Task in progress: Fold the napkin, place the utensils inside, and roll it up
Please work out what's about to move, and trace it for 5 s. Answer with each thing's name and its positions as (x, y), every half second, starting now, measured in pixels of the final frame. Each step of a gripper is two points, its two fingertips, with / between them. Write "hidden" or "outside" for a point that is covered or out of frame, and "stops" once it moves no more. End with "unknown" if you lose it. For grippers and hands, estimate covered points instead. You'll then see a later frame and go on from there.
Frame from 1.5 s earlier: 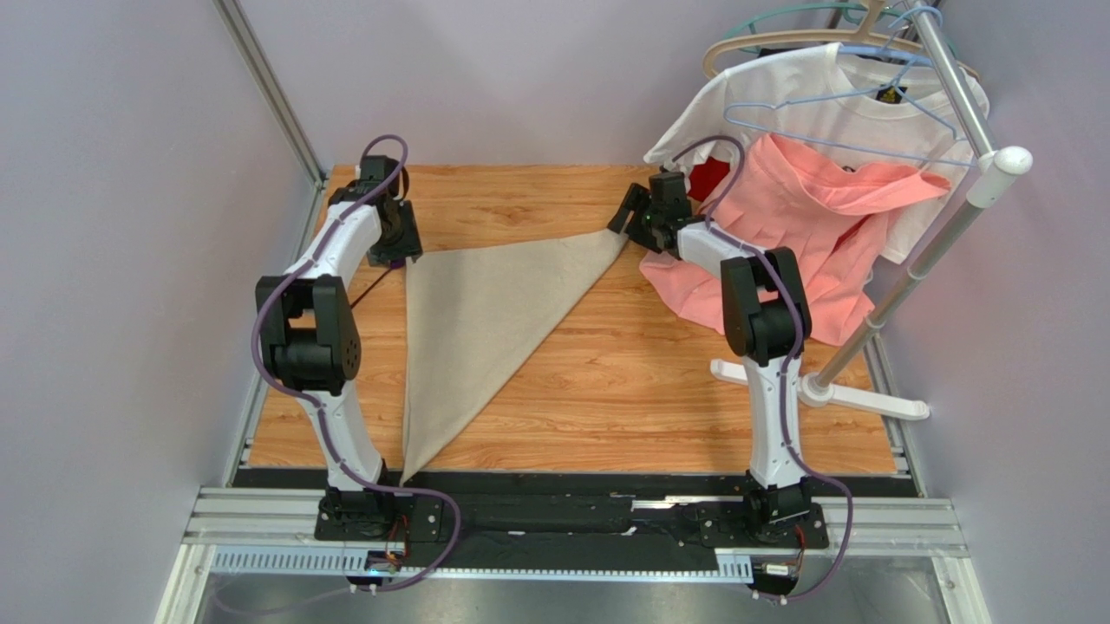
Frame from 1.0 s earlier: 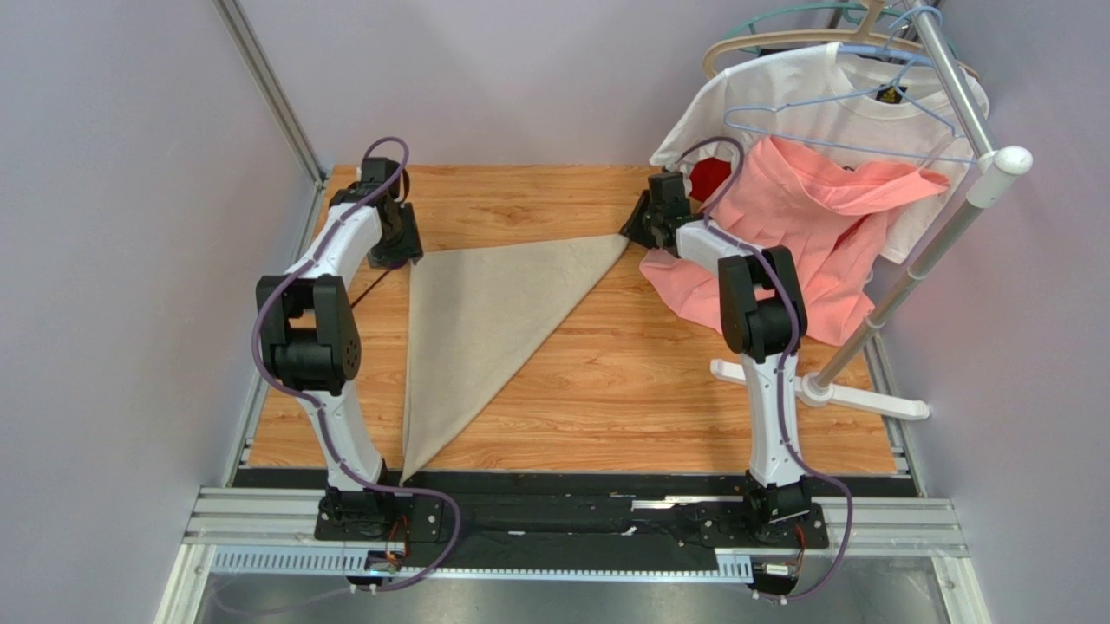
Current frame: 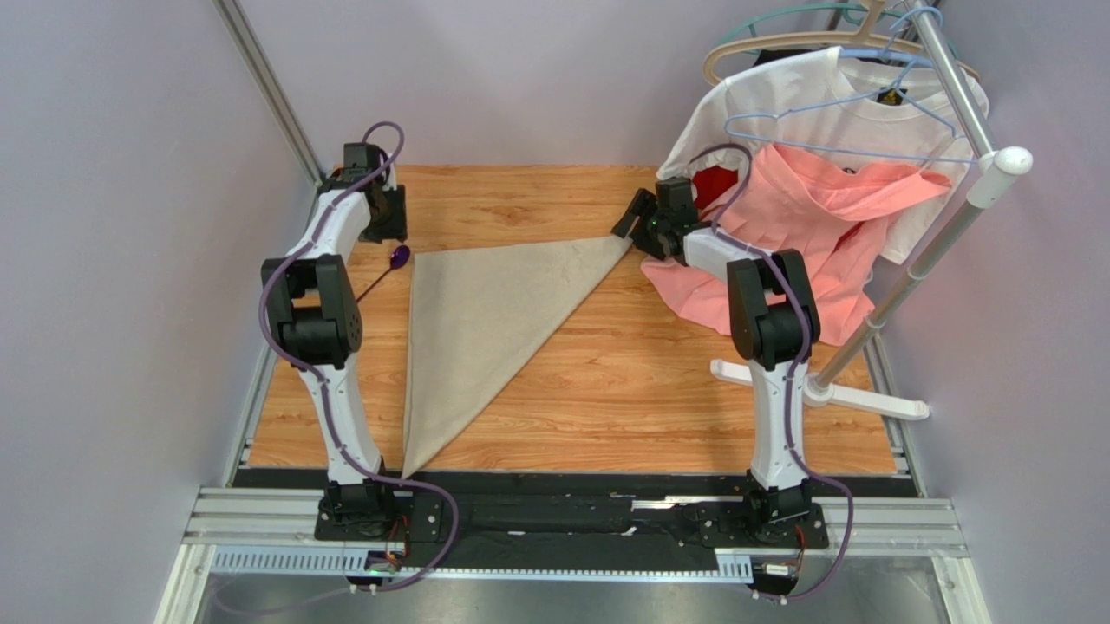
purple spoon: (378, 277) (378, 277) (378, 277) (377, 277) (376, 277) (376, 278) (375, 283) (379, 286) (440, 279) (494, 289) (525, 312)
robot's left gripper: (382, 241)/(401, 239) (384, 270)/(401, 274) (380, 268)/(397, 273) (374, 268)/(389, 272) (377, 269)/(388, 273) (379, 272)/(388, 275) (383, 273)/(383, 273) (384, 271)/(384, 271) (447, 252)/(447, 252) (487, 269)/(487, 269) (545, 305)/(545, 305)
robot's right gripper: (619, 229)/(642, 244) (616, 239)/(640, 252) (616, 230)/(641, 242) (617, 238)/(642, 249) (620, 237)/(646, 247) (625, 241)/(650, 251) (627, 244)/(652, 254) (630, 244)/(656, 253) (619, 265)/(645, 270) (580, 304)/(607, 299) (618, 303)/(649, 297)

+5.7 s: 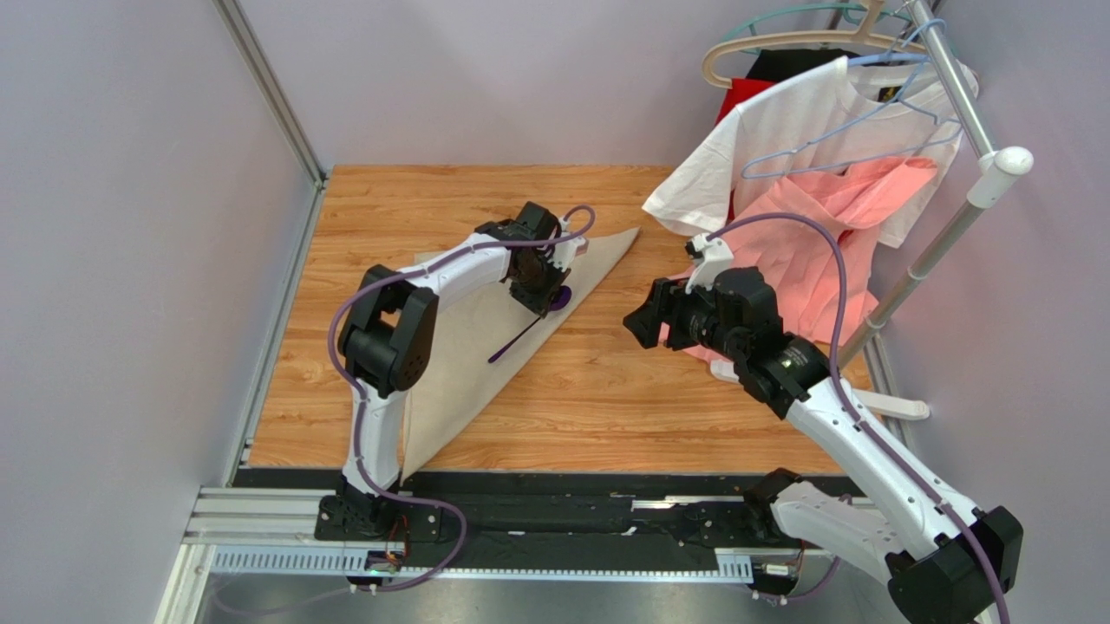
robot's left gripper: (546, 315)/(546, 315) (546, 324)/(546, 324) (547, 322)/(547, 322) (547, 322)/(547, 322) (546, 322)/(546, 322) (526, 281)/(554, 297) (376, 253)/(417, 251) (351, 289)/(392, 282) (355, 286)/(395, 280) (292, 300)/(329, 280) (301, 296)/(337, 277)
robot's right gripper: (626, 320)/(657, 314) (628, 319)/(659, 314) (629, 320)/(660, 315) (630, 320)/(661, 315) (630, 321)/(661, 316) (632, 323)/(664, 317) (585, 337)/(615, 319) (526, 374)/(553, 351) (501, 360)/(526, 338) (462, 453)/(472, 416) (441, 474)/(445, 436)

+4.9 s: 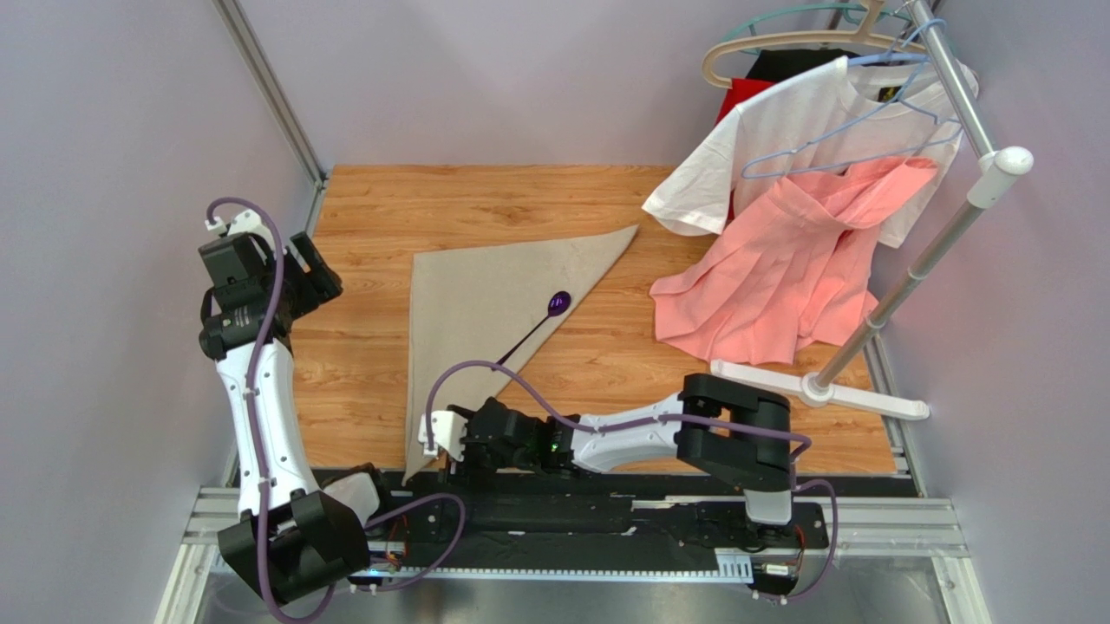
beige cloth napkin: (486, 321) (486, 321) (486, 321) (486, 321) (486, 321) (486, 321) (486, 320) (488, 319) (489, 317) (495, 312) (501, 304)
robot's right gripper: (447, 472)/(452, 434) (426, 477)/(429, 445) (415, 479)/(416, 455) (408, 482)/(407, 462) (407, 482)/(406, 462) (412, 475)/(412, 462) (412, 469)/(412, 466) (424, 461)/(424, 461) (432, 406)/(432, 406) (470, 344)/(470, 344) (508, 303)/(508, 303)

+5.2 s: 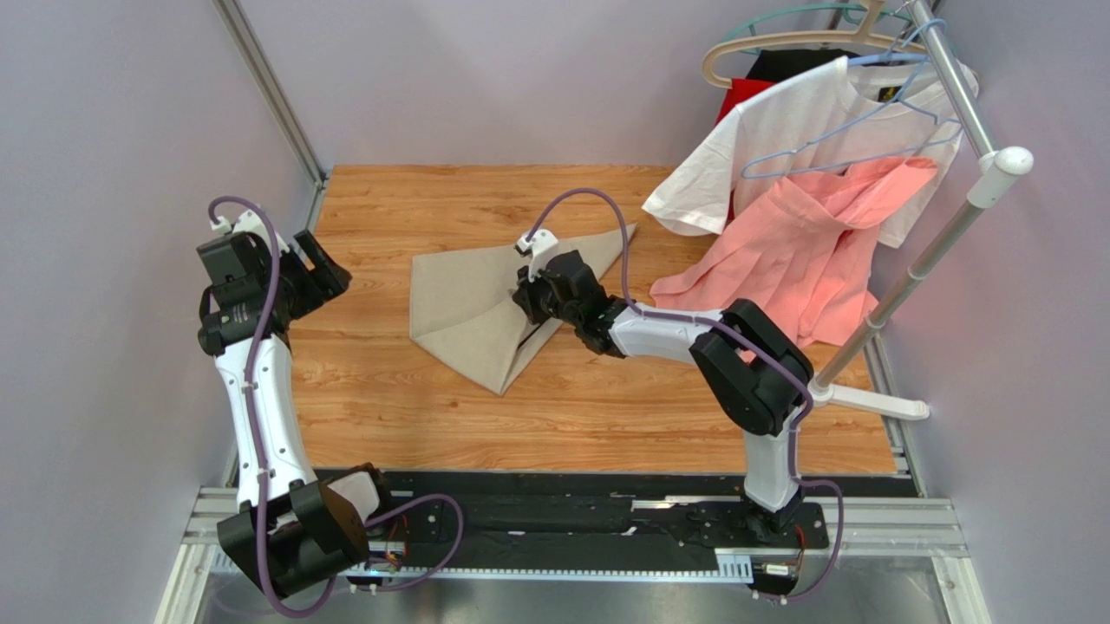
robot's left gripper: (313, 294)/(347, 274) (315, 293)/(348, 274) (316, 292)/(349, 273) (318, 291)/(351, 273) (319, 291)/(351, 273) (333, 290)/(365, 273) (343, 289)/(374, 274) stops
robot's right gripper: (518, 294)/(518, 294) (543, 276)/(543, 276) (553, 275)/(553, 275) (561, 278)/(561, 278) (560, 285)/(576, 281) (561, 270)/(601, 264) (581, 272)/(616, 281) (577, 273)/(603, 289) (582, 278)/(596, 288) (583, 280)/(589, 285) (583, 293)/(583, 293)

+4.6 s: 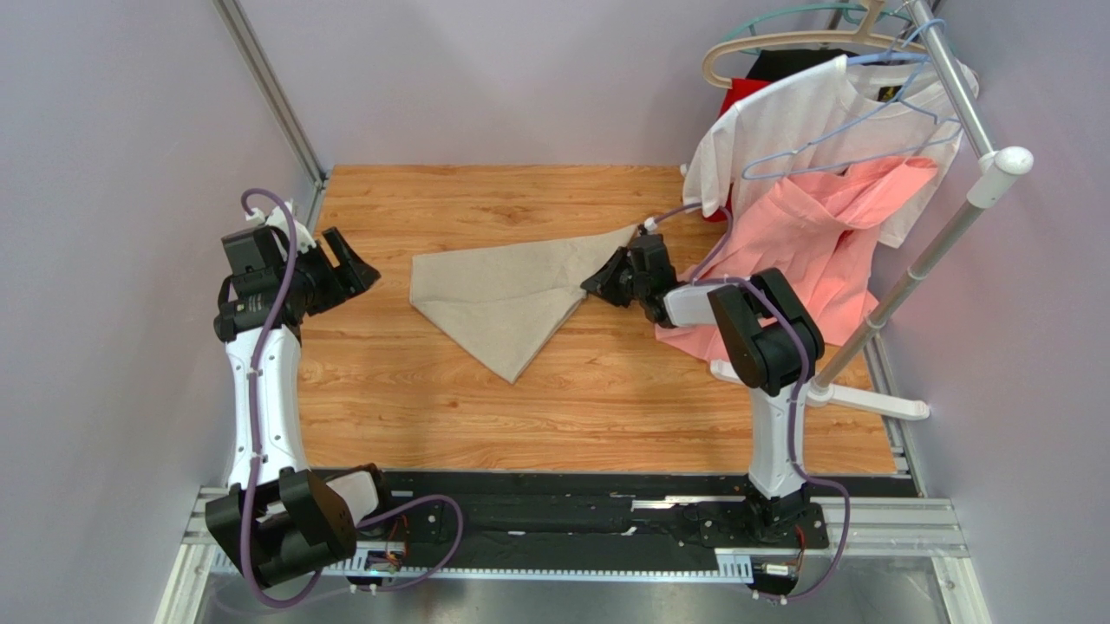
beige cloth napkin: (510, 295) (505, 312) (502, 332) (501, 341) (501, 341) (501, 341) (509, 341) (518, 341) (519, 340) (508, 337) (503, 336)
robot's right gripper: (585, 283)/(587, 285) (581, 309)/(581, 309) (566, 369)/(567, 370) (610, 345)/(638, 361) (649, 355)/(670, 369) (651, 351)/(662, 359) (664, 357)/(664, 357) (681, 333)/(681, 333) (608, 312)/(608, 312) (515, 326)/(515, 326) (473, 368)/(473, 368)

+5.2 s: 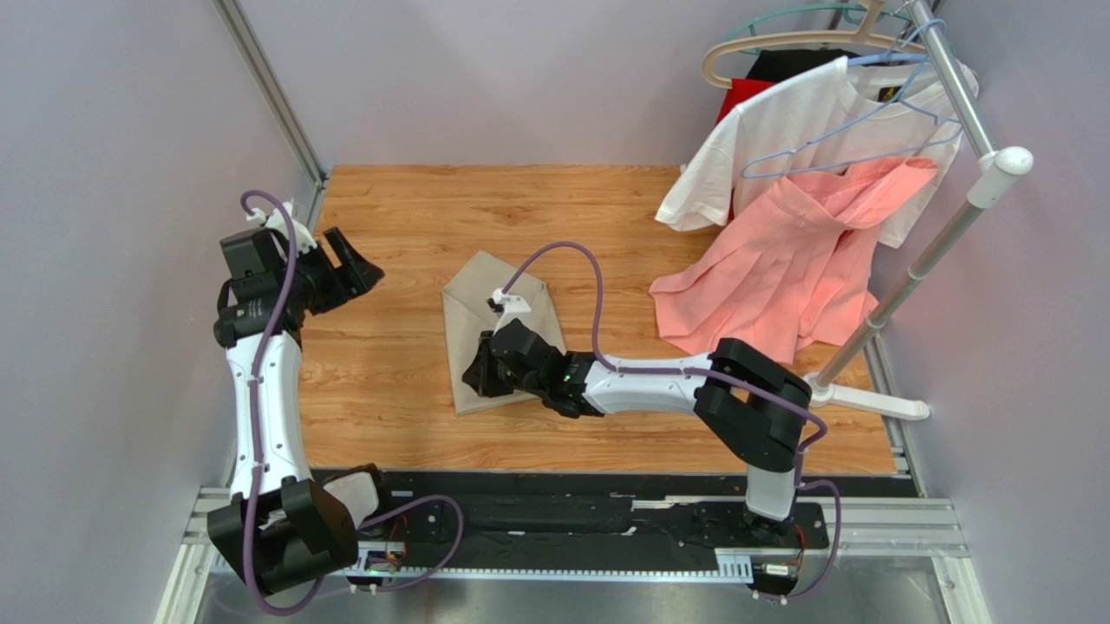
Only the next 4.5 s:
beige cloth napkin: (503, 336) (503, 336) (503, 336) (503, 336) (503, 336) (503, 336) (506, 337) (526, 340) (576, 353) (579, 354)
robot's left gripper: (351, 286)/(382, 271) (351, 286)/(382, 272) (357, 287)/(387, 273) (412, 324)/(442, 313) (435, 371)/(461, 357) (437, 379)/(463, 365) (439, 390)/(464, 375) (466, 385)/(491, 375) (510, 372)/(536, 368) (505, 382)/(529, 381)
robot's right gripper: (466, 376)/(466, 376) (463, 390)/(463, 390) (444, 392)/(471, 386) (547, 337)/(581, 337) (556, 378)/(583, 382) (556, 380)/(572, 384) (562, 382)/(563, 382) (584, 382)/(584, 382) (635, 411)/(639, 412) (633, 389)/(664, 399)

